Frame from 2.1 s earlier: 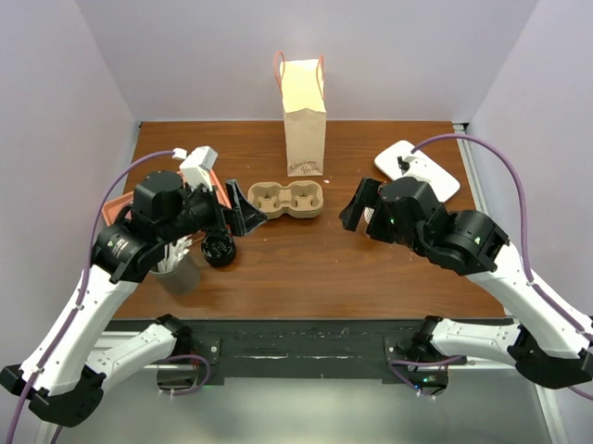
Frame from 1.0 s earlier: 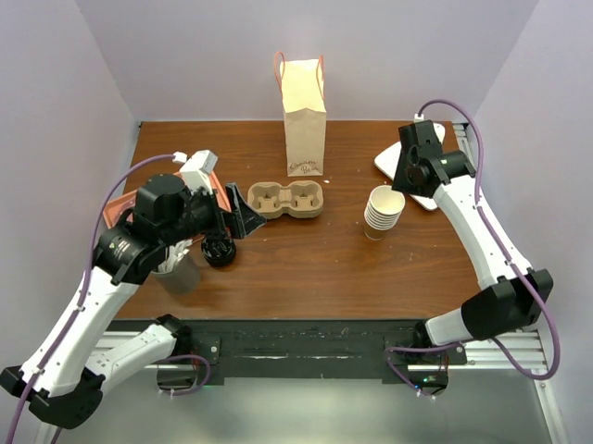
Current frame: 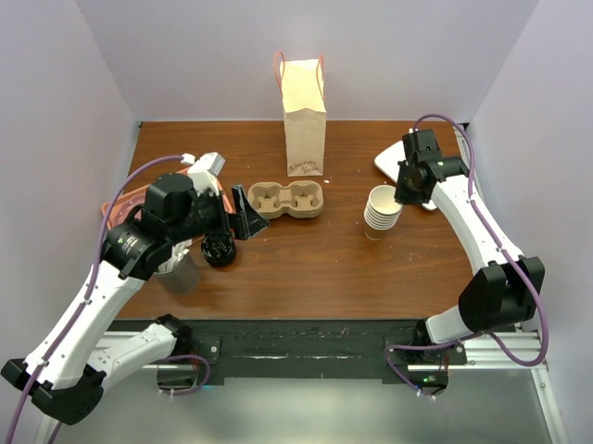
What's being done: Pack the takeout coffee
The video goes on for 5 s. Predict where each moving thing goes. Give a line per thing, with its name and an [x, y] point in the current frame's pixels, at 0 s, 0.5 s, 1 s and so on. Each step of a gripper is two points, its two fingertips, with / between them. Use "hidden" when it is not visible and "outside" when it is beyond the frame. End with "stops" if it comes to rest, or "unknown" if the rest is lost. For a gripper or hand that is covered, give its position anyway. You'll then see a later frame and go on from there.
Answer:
paper cup: [383, 206] [384, 202] [385, 198] [383, 171] [336, 204] [311, 256] [314, 263] stops
robot's left gripper: [239, 220]/[267, 222] [241, 221]/[268, 222] [242, 221]/[270, 224] [241, 221]/[269, 224] [229, 215]/[259, 217] [216, 207]/[250, 210] [218, 211]/[251, 215] [226, 218]/[253, 223] [227, 235]/[244, 239] [224, 239]/[237, 242] [227, 244]/[234, 245]
robot's right gripper: [401, 202]/[405, 202] [403, 199]/[404, 199] [406, 192]/[406, 193] [415, 160]/[416, 160] [346, 205]/[347, 205] [329, 251]/[329, 251] [329, 255]/[333, 255] [330, 228]/[338, 229] [346, 223]/[355, 223] stops

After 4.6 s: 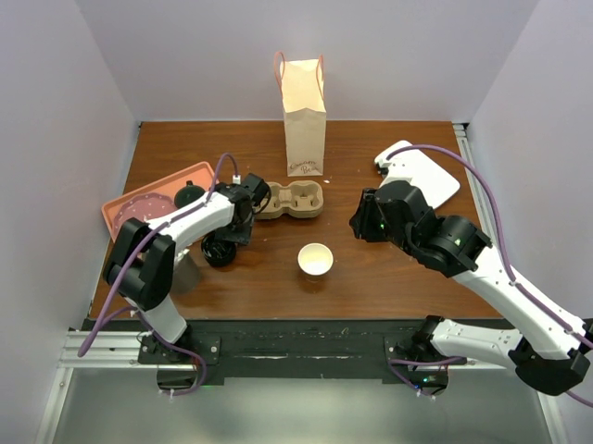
black cup lid: [218, 248] [219, 246] [220, 245] [221, 243] [221, 243] [221, 243] [221, 242] [222, 238] [224, 234] [270, 249] [299, 269]
robot's left gripper: [224, 242]/[236, 244] [226, 244]/[235, 246] [231, 243]/[236, 244] [231, 241]/[238, 242] [232, 241]/[238, 242] [233, 241]/[236, 242] [232, 242]/[237, 243] [233, 240]/[235, 240] [237, 235]/[238, 235] [289, 234]/[289, 234] [303, 276]/[303, 276]
robot's right gripper: [351, 221]/[360, 221] [347, 222]/[355, 222] [342, 222]/[351, 222] [341, 222]/[349, 222] [339, 224]/[348, 223] [339, 224]/[348, 223] [339, 224]/[348, 223] [339, 224]/[348, 223] [339, 224]/[347, 223] [325, 250]/[338, 227] [310, 275]/[311, 245]

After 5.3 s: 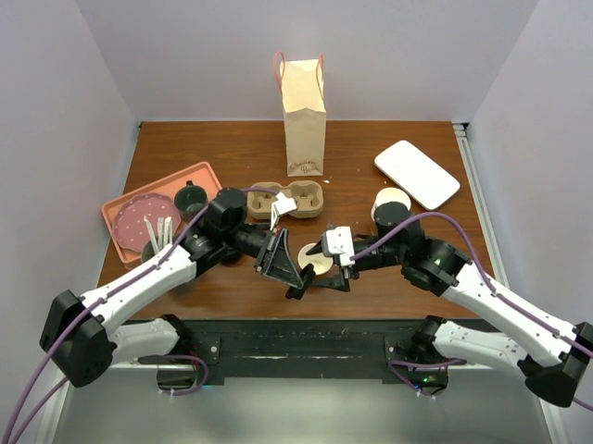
black cup lid: [300, 282] [306, 286] [300, 264] [301, 252] [314, 250] [311, 253] [311, 256] stops
robot's left gripper: [303, 284]/[303, 285] [307, 286]/[306, 286] [300, 232]/[304, 232] [260, 196]/[280, 198] [275, 239]/[290, 244] [283, 244]/[296, 248] [287, 248]/[298, 251] [288, 250]/[300, 253] [289, 247]/[300, 250] [290, 249]/[300, 252] [292, 251]/[302, 254]
robot's right gripper: [310, 283]/[306, 255] [312, 291]/[306, 270] [307, 270]/[307, 262] [301, 258]/[306, 256] [314, 253]/[319, 253] [309, 254]/[314, 254] [311, 258]/[316, 259] [309, 259]/[314, 260] [310, 259]/[314, 259] stops

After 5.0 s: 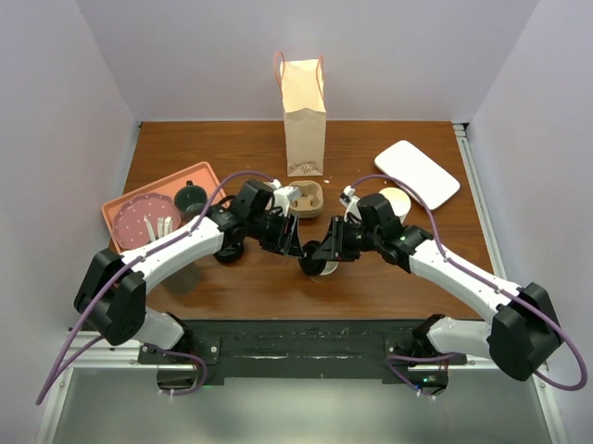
black cup lid: [313, 258] [315, 257] [320, 253] [324, 257] [326, 258] [331, 261] [347, 275] [364, 292] [366, 294] [365, 294] [356, 242]
robot's left gripper: [292, 252]/[302, 255] [292, 253]/[303, 257] [293, 253]/[304, 257] [296, 250]/[307, 253] [296, 250]/[307, 253] [296, 250]/[307, 253] [297, 251]/[308, 255] [291, 247]/[303, 251] [281, 235]/[295, 239] [279, 235]/[293, 239] [288, 220]/[302, 225]
robot's right gripper: [313, 257]/[319, 258] [317, 255]/[321, 255] [323, 252]/[327, 253] [326, 256]/[332, 257] [332, 254]/[341, 256] [336, 257]/[346, 258] [335, 256]/[344, 258] [359, 257]/[369, 259] [382, 294]/[395, 299] [373, 288]/[383, 293] [369, 248]/[369, 248]

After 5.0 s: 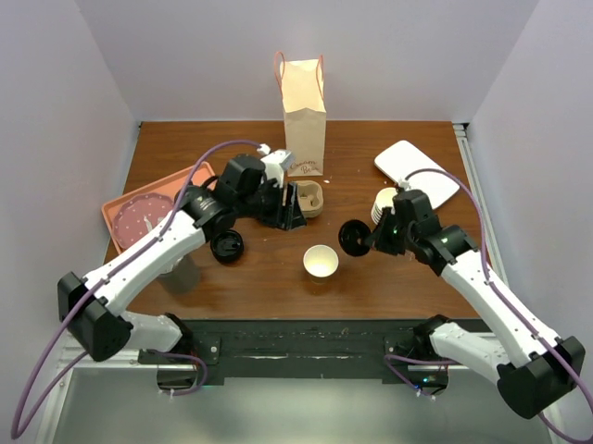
black cup lid: [355, 238] [336, 235] [322, 242] [317, 243] [318, 227] [320, 228] [318, 230] [313, 234] [323, 231] [308, 256] [304, 265]
robot's left gripper: [290, 218]/[305, 223] [310, 217]/[324, 222] [316, 228]/[319, 229] [307, 231]/[308, 231] [309, 216]/[311, 215] [309, 218]/[311, 217] [306, 220]/[307, 219] [297, 214]/[309, 207] [286, 202]/[292, 206] [294, 232]/[287, 252] [304, 240]/[298, 259]
robot's right gripper: [367, 243]/[367, 243] [347, 235]/[348, 236] [335, 242]/[338, 242] [332, 240]/[344, 224] [305, 274]/[310, 248] [307, 257]/[315, 233] [310, 253]/[317, 235] [303, 250]/[306, 244] [317, 244]/[321, 240] [307, 265]/[308, 262] [302, 271]/[303, 268]

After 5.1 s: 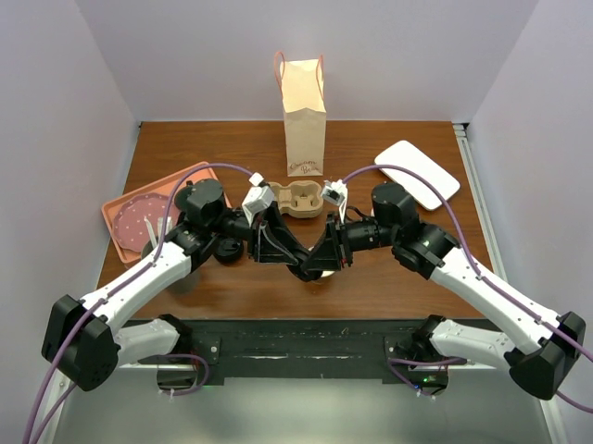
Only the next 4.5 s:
black cup lid: [304, 265] [306, 258] [313, 244] [317, 242] [318, 241] [321, 244] [323, 251] [324, 257] stops
robot's left gripper: [302, 249]/[298, 260] [303, 251]/[302, 256] [309, 232]/[311, 234] [311, 237]/[313, 238] [312, 236]/[314, 236] [312, 239]/[316, 239] [295, 233]/[308, 235] [268, 242]/[284, 244] stops
robot's right gripper: [302, 268]/[303, 265] [301, 252]/[310, 243] [325, 237]/[343, 235] [327, 239]/[340, 240] [332, 242]/[333, 242] [338, 247]/[339, 247] [341, 245]/[342, 245] [338, 254]/[339, 254] stops

